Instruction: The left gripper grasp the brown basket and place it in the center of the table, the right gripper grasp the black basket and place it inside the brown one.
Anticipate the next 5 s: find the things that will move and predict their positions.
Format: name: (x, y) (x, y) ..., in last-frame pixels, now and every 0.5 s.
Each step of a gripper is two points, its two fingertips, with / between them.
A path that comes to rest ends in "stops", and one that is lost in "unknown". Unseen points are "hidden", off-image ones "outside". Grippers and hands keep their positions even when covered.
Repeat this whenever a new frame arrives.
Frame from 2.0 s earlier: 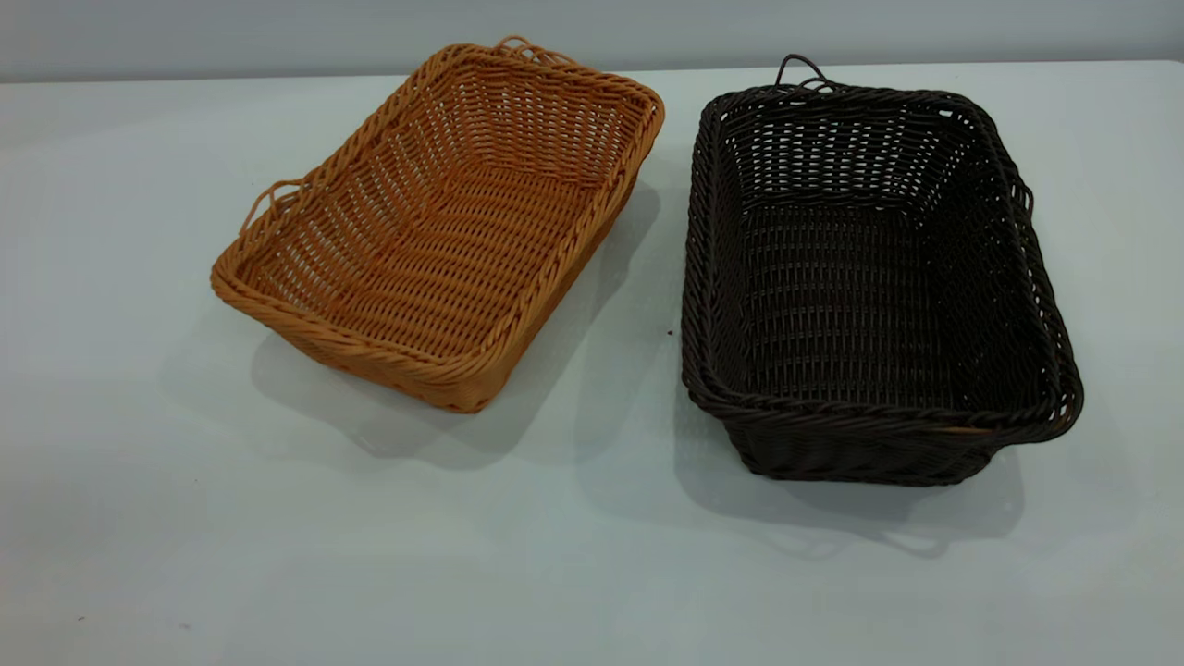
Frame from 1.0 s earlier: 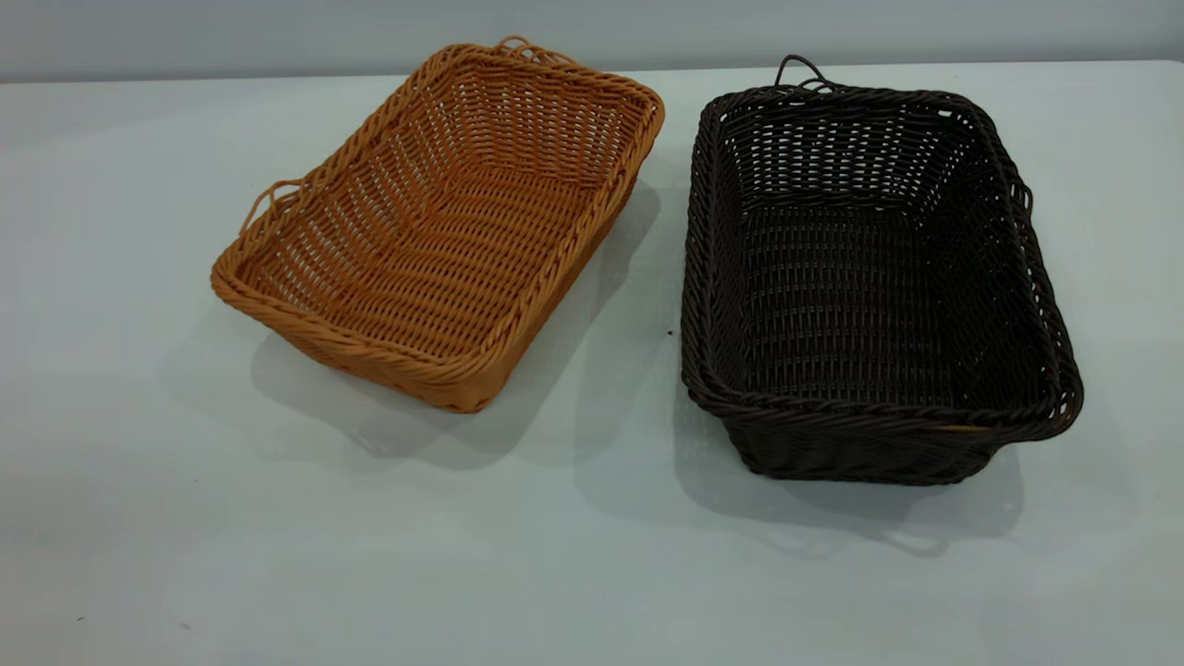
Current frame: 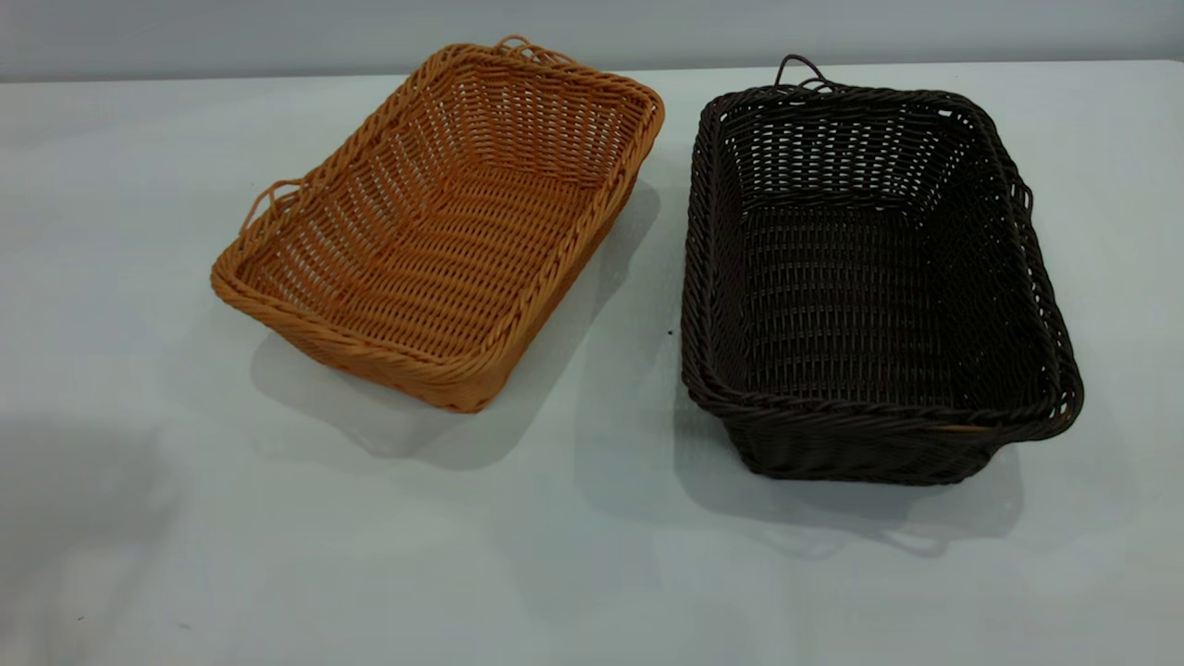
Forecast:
brown wicker basket: (444, 226) (444, 224) (432, 169) (420, 114) (414, 83) (413, 79) (418, 92) (440, 157) (509, 264) (550, 321) (555, 329)
black wicker basket: (871, 283) (871, 283) (871, 283) (871, 283) (860, 277) (836, 265) (858, 220) (1025, 70) (1046, 21) (1025, 10) (878, 50)
left gripper: outside (255, 67)/(159, 43) outside outside outside outside outside (427, 61)/(407, 41) (533, 166)/(512, 142) (591, 179)/(562, 152) outside
right gripper: outside outside outside outside (844, 264)/(950, 375) (846, 321)/(921, 400) (847, 364)/(899, 420) outside outside outside (980, 89)/(1021, 96)

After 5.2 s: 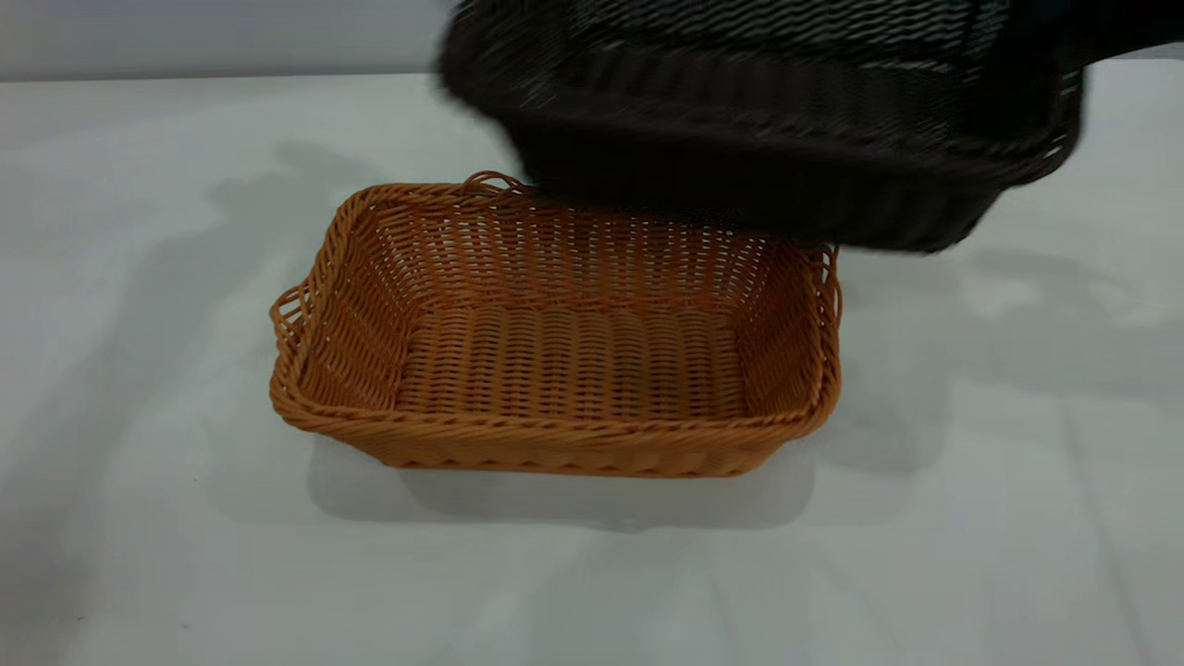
black wicker basket: (762, 85) (561, 169) (553, 199) (532, 231) (534, 272) (537, 283) stops
right gripper: (980, 89)/(1021, 96) (808, 117)/(849, 131) (789, 144)/(830, 161) (772, 190)/(815, 210) (763, 236)/(807, 258) outside outside outside outside outside outside

